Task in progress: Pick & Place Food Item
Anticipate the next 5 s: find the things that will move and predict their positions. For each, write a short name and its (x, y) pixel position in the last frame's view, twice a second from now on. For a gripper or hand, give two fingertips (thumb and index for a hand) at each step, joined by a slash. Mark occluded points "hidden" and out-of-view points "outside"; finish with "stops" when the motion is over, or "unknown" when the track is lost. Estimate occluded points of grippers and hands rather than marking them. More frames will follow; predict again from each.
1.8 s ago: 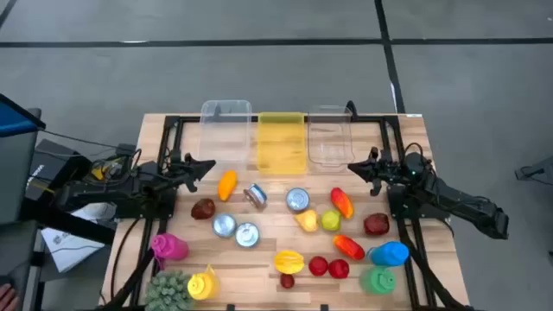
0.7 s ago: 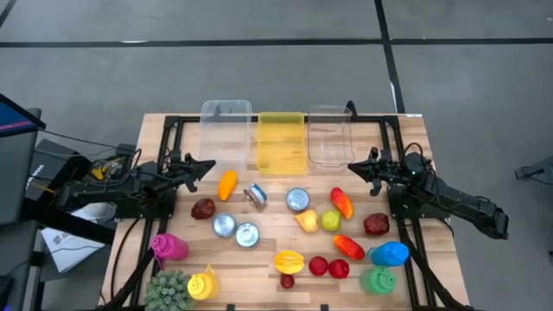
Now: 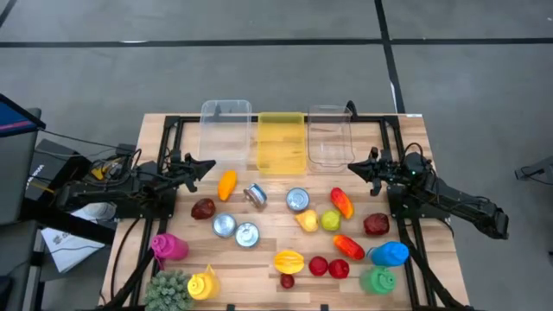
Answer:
robot's left gripper: (216, 162)/(216, 162) (216, 162)/(216, 162) (216, 162)/(216, 162) (216, 162)/(216, 162) (211, 159)/(211, 159) (242, 154)/(242, 154) (260, 168)/(258, 183) (267, 177)/(261, 198) (265, 185)/(258, 203) (261, 187)/(253, 204) (260, 187)/(253, 202)

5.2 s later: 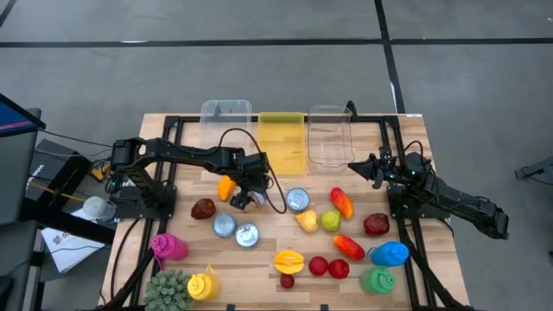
small tin can with blue label: (255, 196) (257, 196) (273, 189) (289, 140) (289, 138) (288, 136) (285, 131) (284, 129) (283, 130) (286, 131) (288, 128)
robot's left gripper: (261, 187)/(254, 201) (259, 191)/(255, 200) (278, 185)/(277, 195) (283, 132)/(286, 142) (273, 108)/(278, 116) (280, 127)/(285, 134) (281, 121)/(284, 129) (280, 121)/(282, 130) (281, 121)/(282, 129) (285, 121)/(286, 131) (278, 111)/(281, 124)
robot's right gripper: (347, 165)/(347, 165) (347, 165)/(347, 165) (347, 165)/(347, 165) (347, 165)/(347, 165) (347, 165)/(347, 165) (348, 164)/(348, 164) (335, 137)/(337, 132) (295, 135)/(298, 119) (291, 131)/(293, 114) (291, 131)/(292, 119) (294, 126)/(296, 117)

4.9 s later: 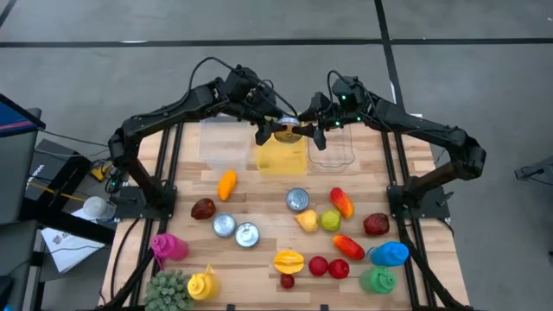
small tin can with blue label: (288, 130) (288, 121) (281, 134) (276, 146) (274, 150) (274, 153) (269, 149) (272, 148) stops
robot's left gripper: (282, 116)/(284, 127) (251, 90)/(259, 109) (230, 83)/(238, 100) stops
robot's right gripper: (293, 129)/(295, 120) (288, 123)/(292, 117) (276, 138)/(281, 134) (276, 145)/(279, 139) (275, 148)/(278, 142) (274, 151)/(277, 144) (270, 146)/(272, 141) (273, 148)/(275, 143) (276, 147)/(278, 141) (277, 146)/(281, 137) (275, 134)/(280, 125)

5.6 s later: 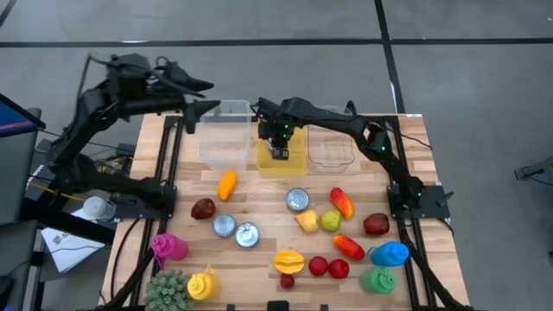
small tin can with blue label: (276, 146) (276, 145) (276, 144) (276, 143) (277, 142) (276, 143) (284, 134) (288, 130) stops
hand on the right: outside outside outside outside outside (302, 308)/(307, 301) (309, 305)/(315, 293) (311, 308)/(318, 297) outside outside outside
robot's left gripper: (214, 87)/(220, 101) (201, 95)/(201, 97) (204, 97)/(204, 97) (204, 97)/(204, 98) (206, 98)/(207, 98) (210, 98)/(210, 99) (210, 98)/(210, 98) (210, 104)/(211, 107) (220, 181)/(218, 202) (246, 207)/(245, 226) (254, 218)/(251, 234)
robot's right gripper: (275, 145)/(276, 144) (276, 151)/(276, 151) (277, 150)/(277, 150) (280, 137)/(280, 137) (284, 130)/(284, 130) (282, 136)/(282, 136) (292, 124)/(292, 124) (293, 108)/(293, 108) (314, 98)/(319, 90) (332, 115)/(337, 103) (335, 127)/(339, 116)

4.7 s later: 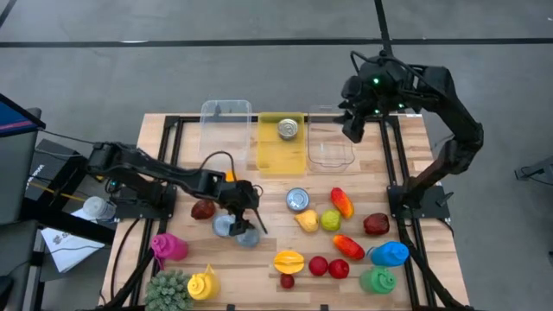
small tin can with blue label: (247, 235) (249, 234) (252, 234) (254, 233) (270, 213) (273, 208) (273, 208) (273, 208) (273, 208) (272, 208) (264, 204)
robot's left gripper: (255, 211)/(254, 229) (254, 219)/(252, 234) (248, 227)/(248, 228) (256, 219)/(256, 219) (271, 201)/(271, 201) (274, 199)/(274, 199) (269, 191)/(269, 191) (259, 198)/(262, 201) (263, 204)/(263, 204) (259, 205)/(259, 205) (254, 206)/(254, 206)
robot's right gripper: (334, 121)/(339, 109) (335, 129)/(338, 118) (335, 130)/(338, 120) (341, 131)/(343, 123) (345, 130)/(348, 123) (324, 176)/(327, 161) (312, 205)/(313, 190) (310, 205)/(311, 190) (309, 204)/(310, 188) stops

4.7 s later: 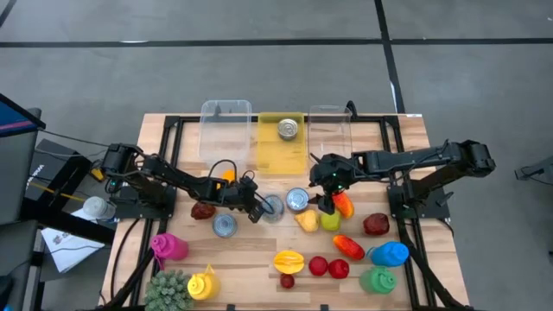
small tin can with blue label: (271, 208) (258, 201) (263, 201) (266, 201) (268, 203) (271, 204) (270, 201) (270, 200) (272, 187) (275, 175) (278, 162)
robot's left gripper: (256, 205)/(256, 205) (254, 206)/(254, 206) (260, 206)/(260, 206) (261, 206)/(261, 206) (261, 206)/(261, 206) (263, 206)/(263, 206) (266, 205)/(266, 205) (269, 205)/(269, 205) (270, 206)/(270, 206) (268, 205)/(268, 205) (254, 180)/(254, 180)
robot's right gripper: (307, 202)/(309, 187) (305, 201)/(306, 186) (301, 198)/(302, 183) (281, 205)/(282, 190) (278, 210)/(280, 195) (275, 213)/(278, 199) (273, 211)/(276, 197) (272, 207)/(277, 194) (273, 202)/(276, 196) (276, 202)/(278, 196) (285, 162)/(288, 156)

